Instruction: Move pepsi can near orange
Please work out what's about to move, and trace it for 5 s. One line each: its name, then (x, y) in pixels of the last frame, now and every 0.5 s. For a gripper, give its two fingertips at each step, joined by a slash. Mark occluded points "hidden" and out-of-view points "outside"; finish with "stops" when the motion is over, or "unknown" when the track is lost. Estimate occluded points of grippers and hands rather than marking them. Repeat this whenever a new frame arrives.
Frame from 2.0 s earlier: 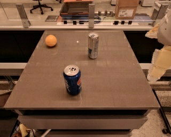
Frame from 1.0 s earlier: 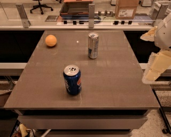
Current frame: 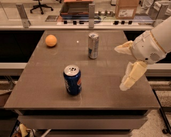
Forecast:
white robot gripper with yellow fingers: (115, 49)/(122, 89) (106, 54)/(113, 93) (101, 55)/(107, 94) (98, 55)/(103, 92) (95, 54)/(99, 91) (89, 55)/(93, 92) (83, 56)/(86, 96) (78, 60)/(79, 92) (72, 63)/(72, 89) (68, 66)/(68, 86) (67, 66)/(67, 85)

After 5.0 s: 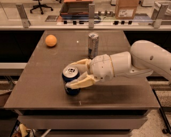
blue pepsi can: (71, 81) (71, 81) (70, 77) (70, 69) (72, 57) (73, 46) (72, 37) (68, 31) (68, 28) (70, 29) (72, 30)
white robot gripper with yellow fingers: (67, 66)/(67, 85) (67, 67)/(66, 86) (67, 62)/(65, 81) (68, 54)/(65, 72) (71, 43)/(66, 59) (73, 32)/(67, 46) (73, 22)/(65, 36) (69, 17)/(63, 30) (68, 14)/(63, 26) (70, 16)/(65, 28) (72, 18)/(67, 29)

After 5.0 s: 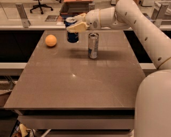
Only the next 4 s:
blue pepsi can: (72, 30) (72, 30) (71, 29) (69, 29) (68, 29) (66, 32) (64, 35) (63, 36) (63, 37)
white robot gripper with yellow fingers: (72, 18)/(67, 29) (72, 18)/(67, 28) (71, 17)/(66, 28) (69, 17)/(64, 28) (67, 18)/(63, 29) (65, 21)/(61, 32) (63, 24)/(59, 35) (62, 25)/(58, 35) (61, 26)/(57, 36)

